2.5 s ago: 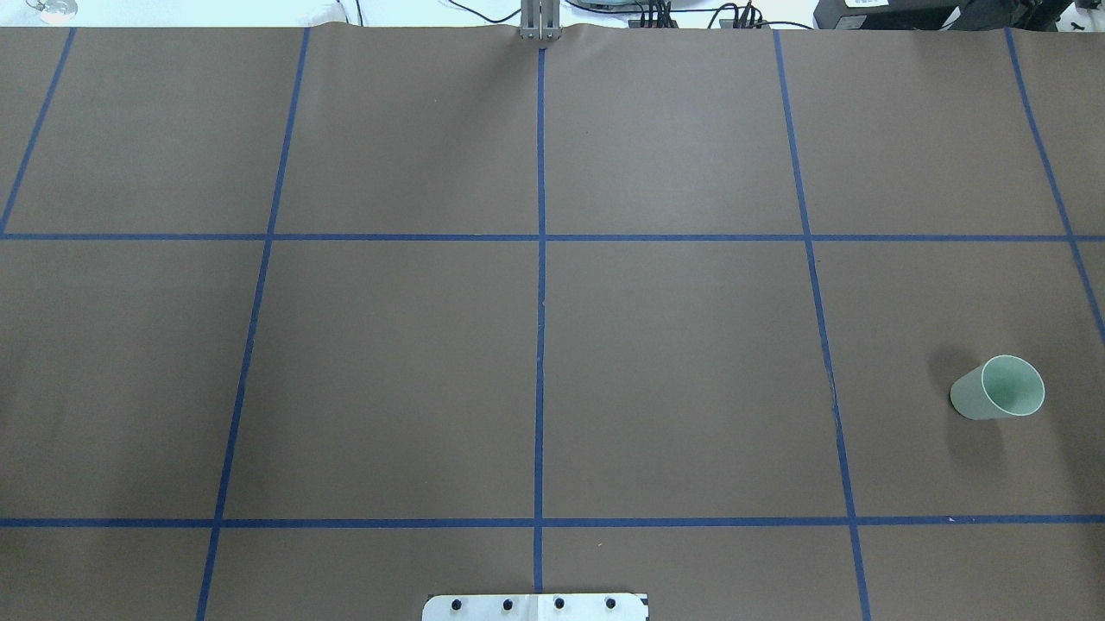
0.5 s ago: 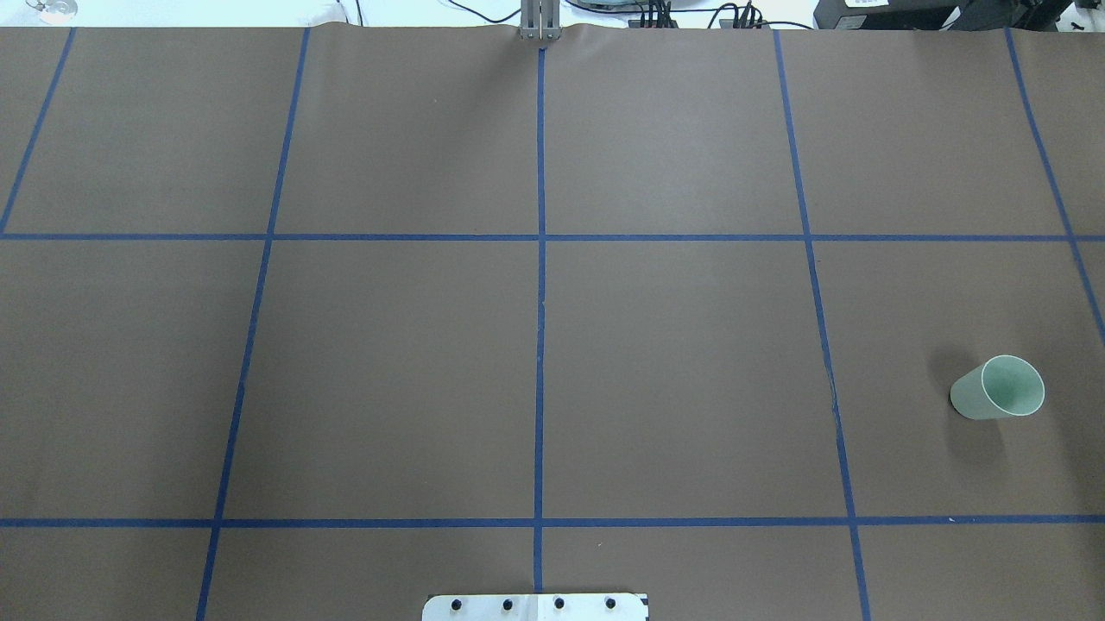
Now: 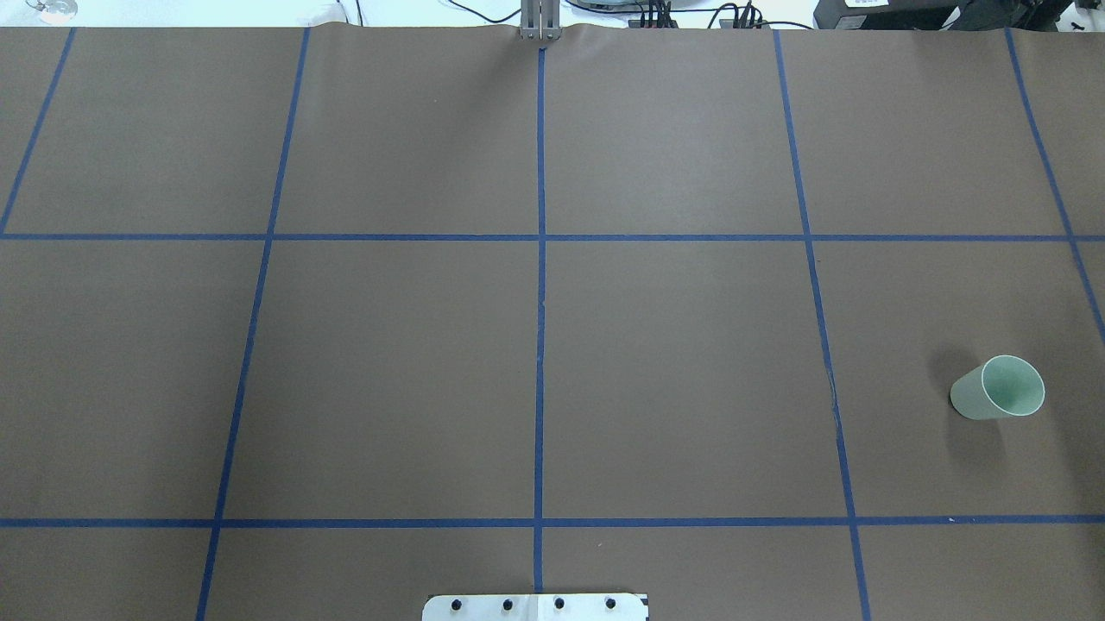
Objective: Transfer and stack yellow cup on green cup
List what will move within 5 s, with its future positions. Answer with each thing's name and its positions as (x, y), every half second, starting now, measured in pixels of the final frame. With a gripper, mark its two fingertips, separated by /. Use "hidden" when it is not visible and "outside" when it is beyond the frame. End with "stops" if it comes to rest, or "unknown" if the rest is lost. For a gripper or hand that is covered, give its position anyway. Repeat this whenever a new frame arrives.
yellow cup: hidden hidden hidden hidden hidden hidden (269, 178) (405, 231) (478, 248) (498, 256) (508, 263)
robot's left gripper: outside outside outside outside outside outside (226, 126)/(225, 182) (434, 216)/(433, 272) (503, 229)/(507, 285) (519, 235)/(525, 289) (527, 245)/(534, 299)
robot's right gripper: outside outside outside outside outside outside outside (965, 101)/(1023, 104) (795, 89)/(857, 103) (658, 131)/(727, 154) (569, 188)/(647, 208)

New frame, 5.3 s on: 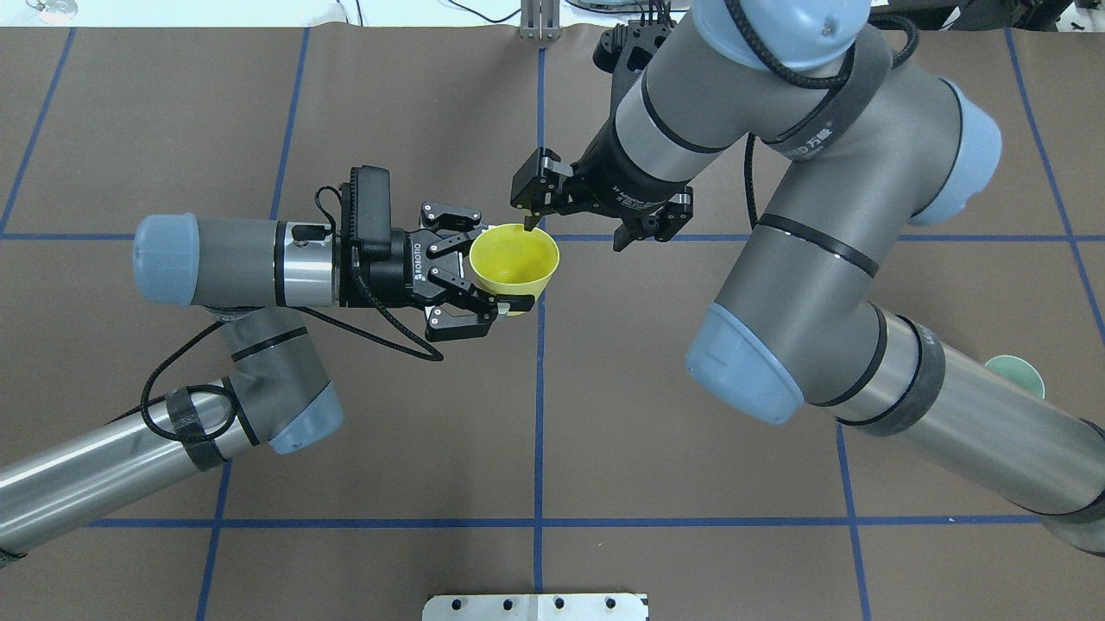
yellow cup: (514, 267) (514, 269) (514, 271) (515, 271) (517, 273) (520, 275) (525, 274) (562, 257) (641, 182) (738, 99) (807, 112)
robot's left gripper: (528, 246)/(535, 301) (529, 247)/(536, 302) (528, 248)/(535, 303) (528, 250)/(535, 305) (530, 254)/(536, 308) (529, 254)/(536, 311) (521, 246)/(530, 319) (517, 233)/(530, 305) (508, 222)/(525, 291) (482, 193)/(510, 254) (413, 160)/(452, 208)
robot's right gripper: (533, 221)/(614, 239) (517, 249)/(598, 263) (520, 260)/(596, 268) (518, 270)/(586, 272) (533, 276)/(558, 275) (545, 274)/(550, 274) (554, 273)/(558, 273) (590, 259)/(593, 259) (663, 194)/(667, 195) (771, 106)/(775, 107) (840, 117)/(843, 117)

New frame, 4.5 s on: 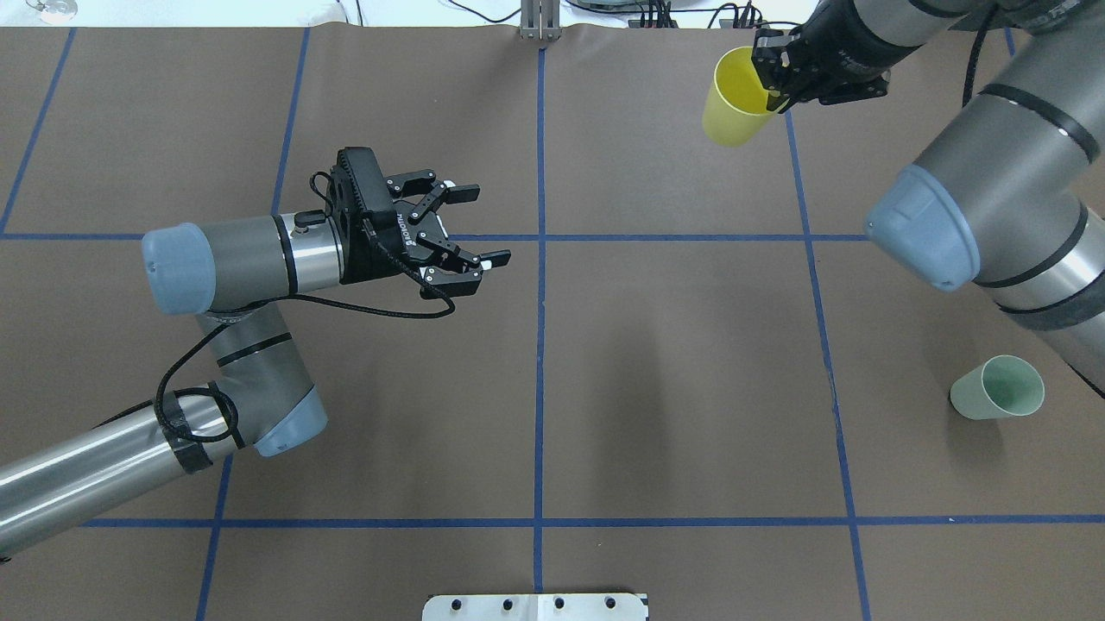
yellow cup: (741, 97) (809, 112) (893, 122) (995, 140) (1062, 188) (1066, 222) (1061, 267) (1063, 337) (1057, 362) (1042, 371) (1025, 378)
robot's left gripper: (480, 193)/(509, 253) (411, 160)/(450, 207) (278, 147)/(325, 186) (148, 123)/(199, 163) outside/(23, 121) outside outside outside outside stops
robot's right gripper: (774, 105)/(777, 106) (841, 117)/(845, 118) (920, 124)/(923, 125) (1026, 138)/(1030, 138) (1100, 186)/(1103, 186) outside (1090, 266)/(1093, 266) (1092, 338)/(1095, 338) (1086, 363)/(1089, 363) (1082, 363)/(1085, 363) (1070, 358)/(1088, 358)

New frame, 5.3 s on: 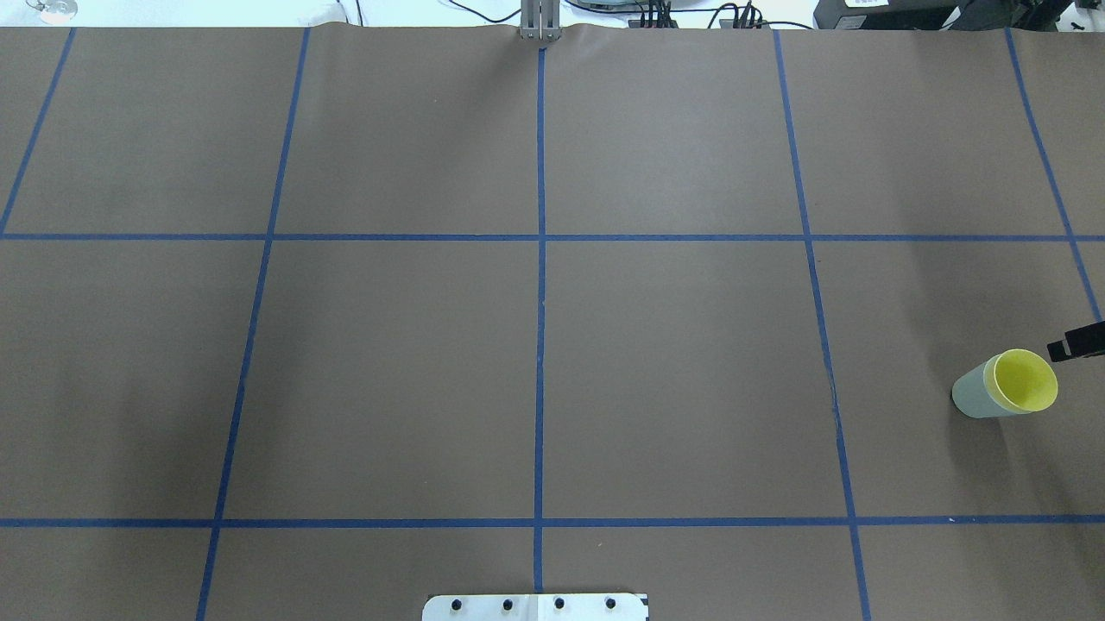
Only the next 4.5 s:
robot's right gripper: (1056, 354)/(1103, 351) (1072, 326)/outside outside outside outside outside outside outside stops

